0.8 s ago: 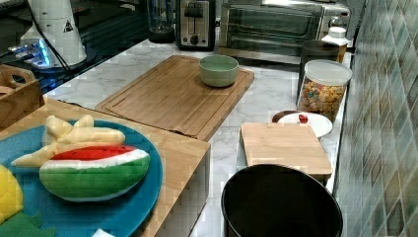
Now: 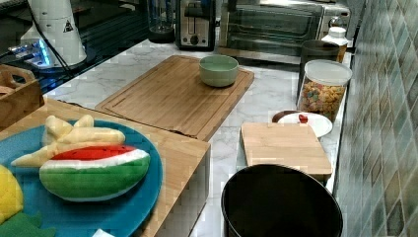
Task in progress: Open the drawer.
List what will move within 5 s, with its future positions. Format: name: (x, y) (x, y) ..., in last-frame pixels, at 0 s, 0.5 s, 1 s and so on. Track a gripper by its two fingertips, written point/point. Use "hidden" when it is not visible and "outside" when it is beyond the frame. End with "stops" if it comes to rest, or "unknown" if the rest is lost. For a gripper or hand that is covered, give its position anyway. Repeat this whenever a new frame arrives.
wooden drawer with black handle: (84, 166) (84, 166) (84, 166) (84, 166) (84, 166) (84, 166) (84, 166) (84, 166) (84, 166) (97, 153) (120, 131)
black robot gripper: outside outside (131, 76)/(163, 64) (125, 82)/(159, 70) (120, 92)/(155, 79) (119, 105)/(151, 90) (117, 115)/(149, 100) (115, 125)/(148, 110) (113, 134)/(147, 120) (123, 126)/(156, 114) (142, 107)/(172, 97)

